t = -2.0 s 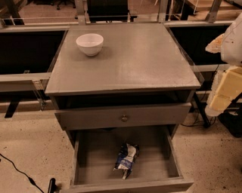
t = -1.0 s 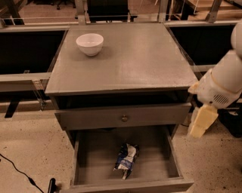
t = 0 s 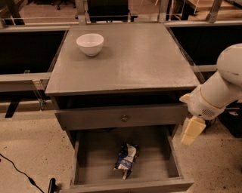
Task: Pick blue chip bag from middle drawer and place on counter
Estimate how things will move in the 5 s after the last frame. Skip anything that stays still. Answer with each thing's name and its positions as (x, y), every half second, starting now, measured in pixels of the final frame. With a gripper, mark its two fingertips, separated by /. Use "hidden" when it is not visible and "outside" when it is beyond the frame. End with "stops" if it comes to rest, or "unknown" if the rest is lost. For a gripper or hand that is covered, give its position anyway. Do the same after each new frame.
robot gripper with yellow fingers: (180, 99)/(184, 143) (177, 108)/(178, 154) (180, 107)/(177, 155) (175, 110)/(173, 158) (164, 121)/(163, 166) (154, 130)/(152, 172) (151, 133)/(148, 173) (145, 135)/(141, 174) (140, 138)/(135, 176) (135, 141)/(130, 178) (131, 144)/(124, 177)

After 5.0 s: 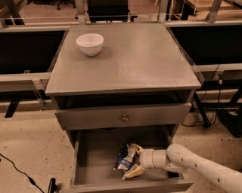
blue chip bag: (126, 159) (123, 162) (126, 160) (132, 155) (138, 149) (147, 137) (158, 119) (167, 98) (171, 85) (163, 68) (155, 51)
robot gripper with yellow fingers: (131, 144)/(124, 177) (126, 151)/(122, 170) (129, 152)/(127, 164) (136, 151)/(135, 159) (144, 150)/(143, 154) (153, 138)/(152, 142) (167, 120)/(166, 125) (175, 95)/(174, 101) (178, 77)/(176, 83) (168, 60)/(166, 66) (159, 42)/(157, 49)

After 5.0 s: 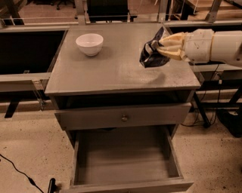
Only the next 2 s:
blue chip bag: (155, 51) (154, 48) (152, 46) (146, 67) (146, 67)
robot gripper with yellow fingers: (159, 42)/(157, 49) (157, 38)/(155, 45) (155, 33)/(152, 40) (158, 22)/(150, 53) (169, 6)/(153, 63)

